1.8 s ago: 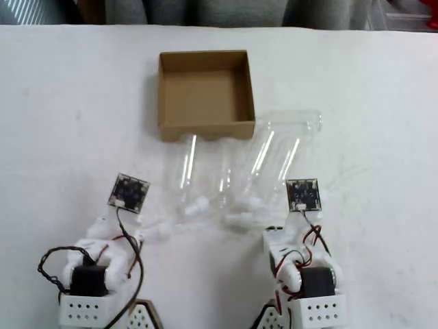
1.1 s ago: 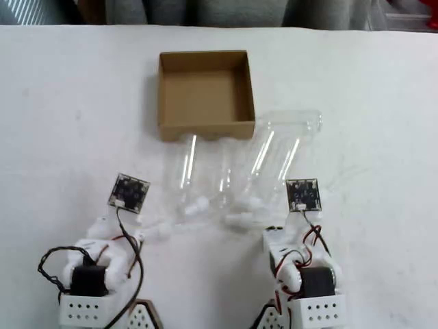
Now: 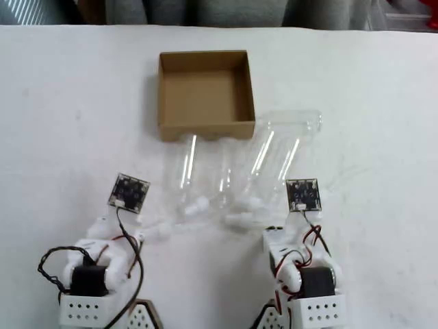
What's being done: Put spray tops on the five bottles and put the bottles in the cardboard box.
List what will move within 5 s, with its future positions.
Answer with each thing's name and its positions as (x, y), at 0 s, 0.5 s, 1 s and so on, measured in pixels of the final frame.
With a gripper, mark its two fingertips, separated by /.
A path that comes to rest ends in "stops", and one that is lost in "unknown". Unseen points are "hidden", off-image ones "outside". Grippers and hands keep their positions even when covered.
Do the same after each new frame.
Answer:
clear plastic bottle: (182, 172) (182, 172) (182, 172) (182, 172) (182, 172) (181, 172) (177, 171) (170, 171) (135, 167) (112, 168) (110, 174)
left gripper: (120, 226)/(127, 228) (119, 221)/(126, 223) (110, 163)/(116, 164) (125, 135)/(131, 136) (157, 140)/(170, 142) (176, 145)/(195, 149) (174, 152)/(197, 159) (169, 157)/(192, 170) (131, 153)/(157, 162) (98, 159)/(131, 154) (85, 170)/(122, 153)
right gripper: (290, 228)/(297, 228) (309, 220)/(315, 221) (318, 217)/(324, 218) stops

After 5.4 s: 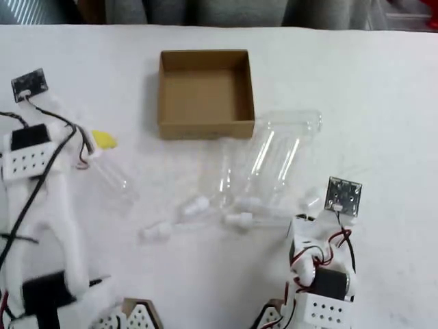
clear plastic bottle: (110, 174) (110, 174) (110, 174) (110, 174) (117, 164) (122, 152) (126, 143) (128, 142) (128, 142) (132, 148) (135, 155)
left gripper: (78, 158)/(116, 145) (79, 182)/(103, 207) (100, 193)/(122, 226) (105, 186)/(128, 219) (112, 161)/(133, 191) (119, 143)/(137, 174) (125, 131)/(140, 164) (129, 128)/(141, 165) (137, 124)/(145, 159) (134, 128)/(149, 159) (131, 133)/(153, 160)

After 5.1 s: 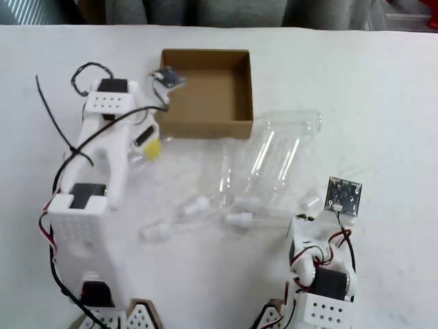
clear plastic bottle: (136, 156) (123, 164) (116, 167) (115, 164) (115, 162) stops
left gripper: (130, 134)/(153, 160) (112, 139)/(144, 156) (102, 143)/(139, 153) (103, 144)/(141, 153) (104, 146)/(143, 154) (106, 147)/(144, 157) (108, 147)/(146, 158) (109, 147)/(148, 159) (109, 147)/(147, 159) (109, 147)/(142, 160) (109, 146)/(137, 162)

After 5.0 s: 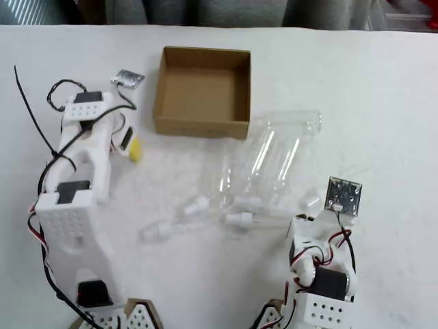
clear plastic bottle: (112, 161) (105, 164) (101, 162) (94, 160) (91, 158) (89, 157) (87, 157) (86, 157) (86, 157) (87, 156) (79, 157)
left gripper: (109, 146)/(137, 162) (103, 152)/(132, 167) (96, 155)/(126, 165) (86, 155)/(116, 158) (81, 156)/(112, 155) (80, 155)/(110, 154) (77, 156)/(107, 154) (77, 156)/(107, 154) (77, 155)/(107, 154) (77, 155)/(107, 154) (68, 156)/(98, 153)
right gripper: (318, 217)/(324, 218) (311, 200)/(317, 199) (278, 185)/(285, 182) (224, 198)/(228, 193) (185, 217)/(185, 209) (167, 220)/(163, 209) (159, 219)/(153, 206) (157, 216)/(152, 202) (154, 209)/(153, 193) (157, 206)/(157, 190) (160, 207)/(160, 191)

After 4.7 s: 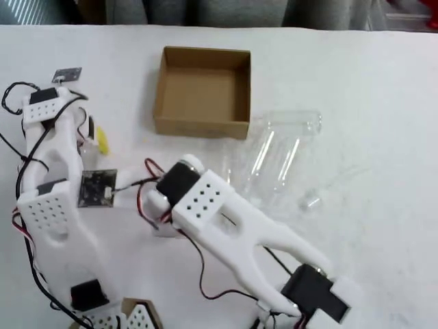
clear plastic bottle: (88, 156) (73, 157) (61, 157) (60, 157) (59, 155) (59, 155) (59, 154) (59, 155) (76, 151) (106, 138) (121, 145)
left gripper: (77, 155)/(107, 154) (62, 158)/(91, 152) (49, 160)/(78, 151) (48, 160)/(77, 151) (47, 159)/(76, 151) (47, 159)/(75, 150) (47, 158)/(75, 150) (47, 159)/(76, 151) (63, 154)/(92, 149) (94, 132)/(125, 132) (111, 132)/(144, 133)
right gripper: (158, 205)/(158, 189) (161, 208)/(162, 192) (162, 213)/(162, 197) (156, 227)/(154, 210) (156, 239)/(152, 224) (156, 237)/(154, 224) (162, 207)/(163, 196) (200, 160)/(208, 153) (239, 136)/(251, 132) stops

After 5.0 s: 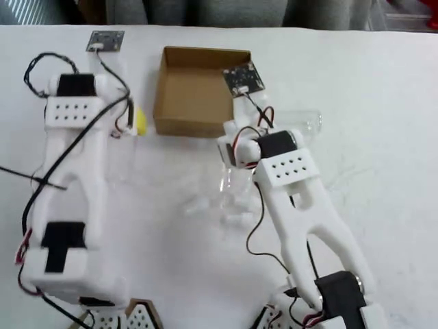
clear plastic bottle: (121, 145) (117, 155) (123, 154) (144, 160) (160, 165) (163, 166) stops
white spray top: hidden hidden hidden hidden (203, 34) (173, 36) (157, 54) (157, 71) (166, 99) (170, 111) (172, 120)
left gripper: (111, 132)/(144, 133) (109, 133)/(144, 134) (115, 127)/(151, 129) (137, 130)/(175, 137) (155, 133)/(194, 144) (158, 135)/(197, 147) stops
right gripper: (240, 133)/(252, 129) (240, 125)/(252, 120) (230, 94)/(247, 89) (205, 49)/(232, 42) (182, 14)/(218, 6) (152, 19)/(185, 13) (137, 46)/(167, 39) (139, 64)/(166, 57) (151, 95)/(176, 88) (155, 106)/(179, 100) (157, 116)/(182, 110)

